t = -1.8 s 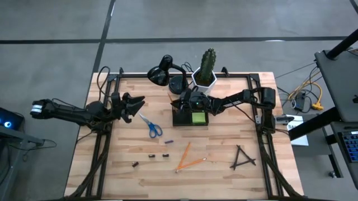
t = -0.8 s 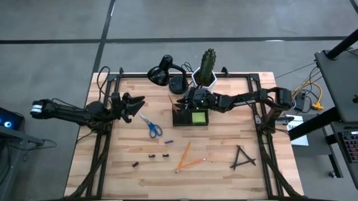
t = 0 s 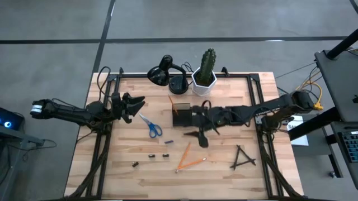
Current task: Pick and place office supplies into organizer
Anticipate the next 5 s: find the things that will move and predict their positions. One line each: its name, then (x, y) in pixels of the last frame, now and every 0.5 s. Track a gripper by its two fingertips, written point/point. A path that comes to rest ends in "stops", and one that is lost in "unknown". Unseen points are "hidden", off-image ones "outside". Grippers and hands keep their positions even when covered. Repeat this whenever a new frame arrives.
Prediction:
orange pencil: (191, 164) (191, 164) (191, 164) (191, 164) (191, 164) (191, 164) (191, 164) hidden hidden (191, 160) (188, 157)
robot's left gripper: (144, 97)/(144, 101) (145, 97)/(145, 101) (146, 98)/(147, 102) (147, 99)/(147, 103) (147, 103)/(148, 107) (148, 107)/(148, 108) stops
robot's right gripper: (184, 134)/(183, 128) (190, 156)/(187, 148) (191, 166)/(188, 160) (194, 163)/(190, 157) (189, 164)/(187, 158) (187, 167)/(185, 161) (187, 170)/(185, 164) (186, 169)/(185, 164) (186, 167)/(186, 166) (186, 167)/(186, 166) (183, 162)/(183, 161)

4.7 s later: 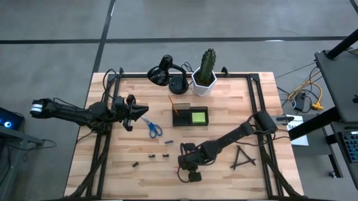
orange pencil: (191, 160) (186, 155) (180, 149) (175, 139) (173, 124) (172, 109) (173, 99) (172, 97) (169, 99) stops
robot's right gripper: (186, 167)/(186, 166) (181, 156)/(181, 156) (178, 149)/(178, 148) (171, 136)/(171, 135) (167, 122)/(167, 122) (170, 105)/(170, 105) (171, 96)/(171, 96) (170, 94)/(170, 94) (166, 96)/(166, 96) (167, 97)/(167, 96) (169, 98)/(169, 98)

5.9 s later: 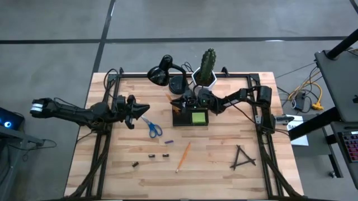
orange pencil: (172, 103) (173, 103) (174, 105) (174, 108) (175, 109) (175, 111) stops
robot's right gripper: (170, 102)/(170, 102) (171, 102)/(171, 102) (170, 103)/(170, 102) (170, 105)/(170, 104) (170, 106)/(171, 105) (171, 108)/(171, 108) (172, 110)/(172, 109) (172, 111)/(172, 109) (172, 107)/(172, 105) (178, 105)/(178, 102) (192, 118)/(191, 116)

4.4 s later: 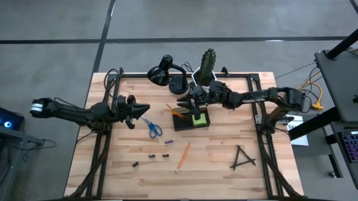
black pen: (243, 163) (243, 163) (243, 163) (243, 163) (243, 163) (243, 163) (243, 164) (244, 165) (246, 169) (250, 179) (252, 183)
robot's right gripper: (177, 104)/(177, 101) (190, 116)/(189, 114) (202, 128)/(202, 126) (218, 143)/(218, 141) (235, 147)/(236, 146) (240, 151)/(241, 148) (242, 164)/(239, 160) (240, 161)/(236, 158) (241, 160)/(237, 157) (239, 159)/(236, 157) (236, 159)/(236, 158)

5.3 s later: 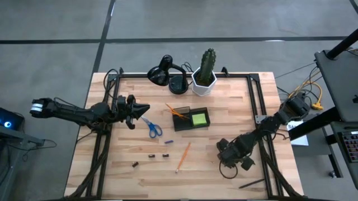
black pen: hidden hidden (214, 145) (198, 129) (192, 113) (190, 107) (185, 107) (181, 107) stops
robot's right gripper: (232, 159)/(231, 159) (226, 156)/(226, 156) (211, 145)/(211, 145) (193, 130)/(193, 130) (189, 112)/(189, 111) (193, 102)/(193, 102) (186, 99)/(186, 99) (180, 104)/(180, 104) (181, 106)/(181, 105) (178, 105)/(178, 105) (178, 106)/(178, 105)

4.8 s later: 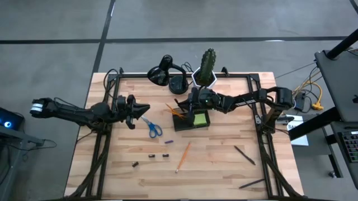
robot's right gripper: (178, 105)/(178, 105) (177, 106)/(177, 106) (176, 109)/(176, 109) (176, 110)/(176, 109) (176, 111)/(176, 108) (179, 108)/(179, 106) (198, 112)/(198, 110) (222, 127)/(223, 124) (235, 142)/(236, 139) (239, 152)/(242, 147) (239, 155)/(242, 150)

